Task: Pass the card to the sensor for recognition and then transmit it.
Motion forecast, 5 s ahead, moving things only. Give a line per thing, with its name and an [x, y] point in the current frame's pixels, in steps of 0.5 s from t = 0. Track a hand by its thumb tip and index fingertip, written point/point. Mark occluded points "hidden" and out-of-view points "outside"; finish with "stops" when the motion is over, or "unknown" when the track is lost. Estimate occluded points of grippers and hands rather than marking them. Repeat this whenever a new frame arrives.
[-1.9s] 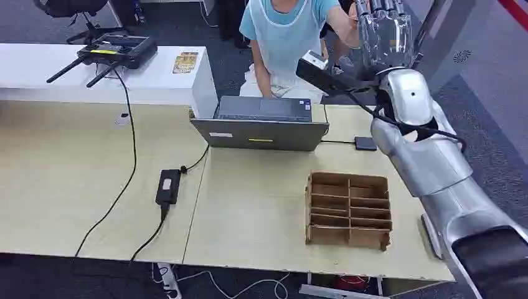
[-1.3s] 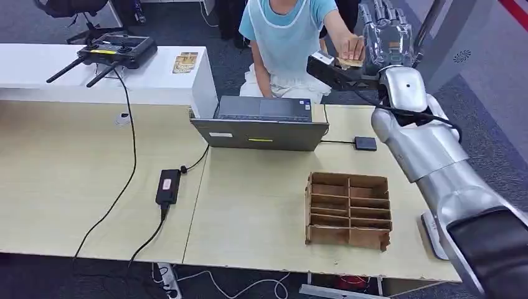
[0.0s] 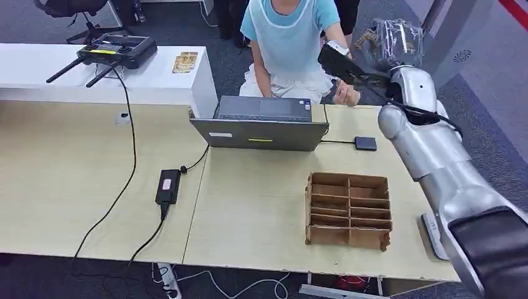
gold patterned card: [370, 40] [393, 65] [421, 94] [441, 142] [448, 182] [451, 201] [448, 211] [443, 215] [445, 217] stops
robot hand: [365, 45]/[375, 30] [397, 63]/[404, 52] [429, 92]/[439, 83] [450, 140]/[462, 132] [457, 179]/[467, 171] [460, 199]/[469, 189] [457, 210]/[465, 200] [451, 213]/[460, 204] [452, 215]/[461, 206] stops
human hand on the right: [335, 101]/[343, 102] [335, 118]/[342, 121] [335, 125]/[342, 129] [335, 126]/[342, 130] [335, 126]/[342, 130] [335, 126]/[342, 130] [335, 124]/[342, 128] [330, 105]/[336, 108] [302, 50]/[303, 49] [278, 13]/[274, 9] [278, 49]/[269, 52]

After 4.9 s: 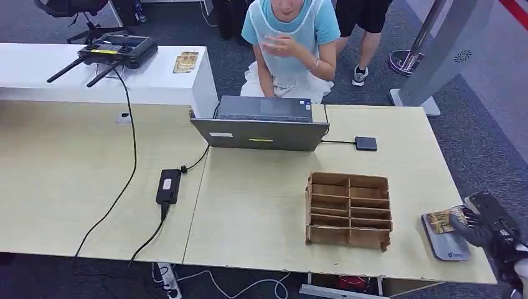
gold patterned card: [447, 220] [447, 220] [452, 181] [457, 142] [420, 95] [379, 56] [362, 55] [346, 55] [334, 54] [336, 59] [339, 52]
robot hand: [452, 217]/[463, 209] [452, 217]/[463, 209] [458, 179]/[468, 170] [465, 141]/[473, 132] [424, 95]/[434, 83] [379, 56]/[390, 43] [363, 57]/[372, 43] [348, 57]/[354, 43] [336, 58]/[339, 42] [332, 68]/[335, 37] [351, 89]/[383, 43]
human hand on the right: [275, 36]/[263, 39] [290, 98]/[294, 102] [289, 98]/[293, 102] [288, 98]/[291, 102] [287, 97]/[290, 102] [288, 96]/[291, 101] [300, 87]/[305, 93] [313, 78]/[318, 85] [327, 62]/[331, 72] [327, 60]/[331, 70] [330, 55]/[332, 69]

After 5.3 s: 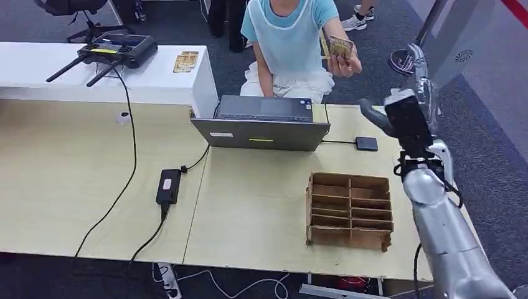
gold patterned card: [341, 48] [358, 84] [356, 121] [348, 116] stops
robot hand: [363, 102]/[412, 46] [421, 173]/[446, 132] [422, 234]/[472, 178] [363, 283]/[420, 223] [380, 273]/[434, 206] [379, 264]/[424, 204] [371, 266]/[403, 207] [364, 267]/[387, 210] [365, 262]/[385, 208] [377, 248]/[380, 201] [373, 244]/[372, 195]
human hand on the right: [332, 52]/[333, 69] [346, 84]/[345, 103] [342, 115]/[346, 121] [338, 115]/[346, 122] stops

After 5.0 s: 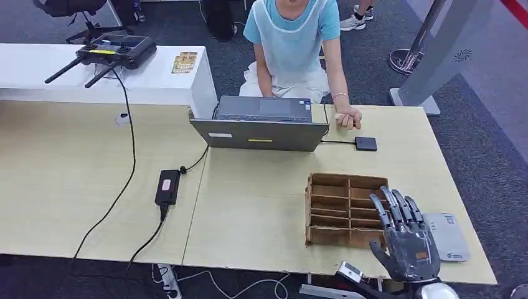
robot hand: [373, 244]/[372, 195] [372, 242]/[369, 194] [370, 243]/[368, 195] [368, 244]/[366, 197] [367, 243]/[365, 199] [368, 238]/[367, 204] [368, 237]/[367, 208] [369, 239]/[367, 206] [369, 239]/[367, 208] [370, 233]/[369, 222] [370, 229]/[371, 219]

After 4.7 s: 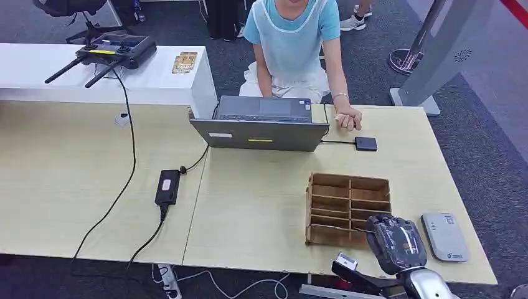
gold patterned card: [346, 116] [346, 116] [346, 116] [346, 116] [346, 116] [338, 110] [326, 101] [314, 93] [323, 102] [333, 110] [338, 115]
gold patterned card: [371, 234] [367, 225] [364, 216] [365, 193] [355, 109] [324, 68] [311, 67] [309, 71] [328, 84] [347, 98] [358, 106]
robot hand: [370, 234]/[370, 224] [371, 226]/[372, 216] [373, 219]/[374, 208] [374, 197]/[375, 188] [357, 113]/[355, 103] [329, 73]/[329, 60] [317, 72]/[320, 60] [314, 78]/[319, 65] [348, 75]/[366, 46] [381, 72]/[413, 26] [401, 70]/[441, 14]
human hand on the right: [336, 117]/[344, 126] [335, 117]/[344, 126] [335, 117]/[343, 126] [335, 117]/[343, 126] [335, 117]/[343, 126] [329, 109]/[334, 119] [317, 96]/[320, 107] [306, 82]/[306, 97] [316, 95]/[319, 107] [326, 108]/[332, 117] [332, 116]/[340, 123]

